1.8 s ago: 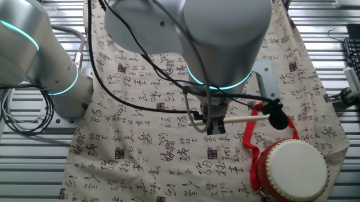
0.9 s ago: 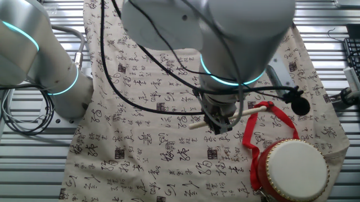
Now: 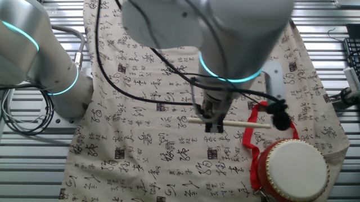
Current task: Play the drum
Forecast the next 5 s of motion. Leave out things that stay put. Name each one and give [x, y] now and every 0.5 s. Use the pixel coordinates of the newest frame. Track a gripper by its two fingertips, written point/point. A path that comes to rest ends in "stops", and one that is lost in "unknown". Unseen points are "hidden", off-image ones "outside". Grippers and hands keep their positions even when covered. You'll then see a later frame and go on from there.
wooden drumstick: [229, 123] [229, 123] [228, 124] [227, 129] [227, 135] [226, 145] [224, 156] [225, 162] [227, 168] [227, 174] [233, 178]
gripper: [210, 121]/[209, 125] [210, 121]/[210, 125] [209, 124]/[209, 128] [207, 130]/[208, 134] [207, 136]/[208, 141] [205, 150]/[206, 155] [203, 159]/[204, 164] [204, 166]/[206, 171] [208, 171]/[209, 175] [208, 178]/[209, 183] [214, 182]/[214, 187]

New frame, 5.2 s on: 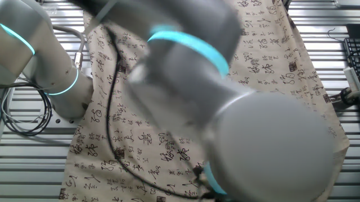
wooden drumstick: [236, 178] [238, 175] [240, 173] [241, 172] [241, 173] [241, 173] [242, 174] [242, 174] [243, 174] [247, 174] [255, 173]
gripper: [217, 178]/[218, 183] [220, 174]/[220, 179] [221, 176]/[222, 181] [222, 176]/[222, 181] [222, 177]/[222, 182] [221, 177]/[222, 182] [222, 177]/[222, 182] [221, 177]/[222, 182] [222, 177]/[222, 182] [227, 175]/[228, 180] [235, 174]/[236, 179]

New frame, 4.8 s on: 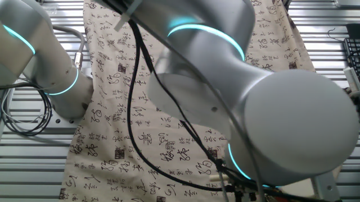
wooden drumstick: [253, 173] [258, 172] [269, 171] [274, 171] [278, 169] [276, 169] [270, 171] [271, 172] stops
gripper: [233, 175]/[234, 180] [240, 174]/[241, 179] [248, 173]/[249, 178] [254, 172]/[254, 177] [260, 170]/[261, 175] [257, 169]/[258, 174] [249, 172]/[251, 177] [251, 173]/[252, 177] [251, 173]/[252, 178] [251, 175]/[252, 179] [254, 171]/[255, 176]

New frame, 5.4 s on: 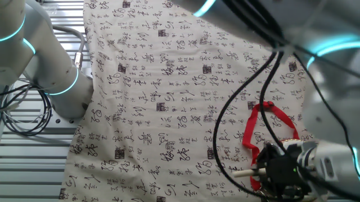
wooden drumstick: [275, 170] [275, 170] [276, 170] [274, 170] [271, 166] [267, 159] [263, 148] [260, 139] [259, 130] [267, 119] [266, 119]
gripper: [254, 170]/[255, 175] [254, 171]/[255, 176] [254, 170]/[255, 175] [253, 170]/[254, 175] [253, 168]/[254, 173] [248, 160]/[248, 165] [243, 150]/[244, 154] [239, 138]/[239, 143] [238, 129]/[239, 133] [246, 118]/[246, 123] [245, 116]/[245, 120]

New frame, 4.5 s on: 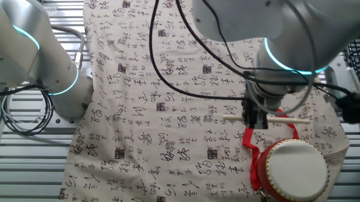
wooden drumstick: [267, 119] [266, 119] [266, 120] [267, 121] [265, 123] [263, 125] [262, 127] [262, 128] [262, 127] [262, 127] [254, 140]
gripper: [246, 117]/[246, 121] [246, 117]/[246, 121] [248, 119]/[248, 123] [248, 120]/[248, 124] [247, 123]/[247, 127] [246, 126]/[246, 129] stops

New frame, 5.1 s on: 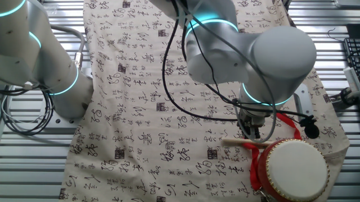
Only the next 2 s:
gripper: [244, 126]/[245, 132] [244, 126]/[245, 132] [246, 124]/[247, 130] [245, 115]/[245, 122] [251, 102]/[252, 109]

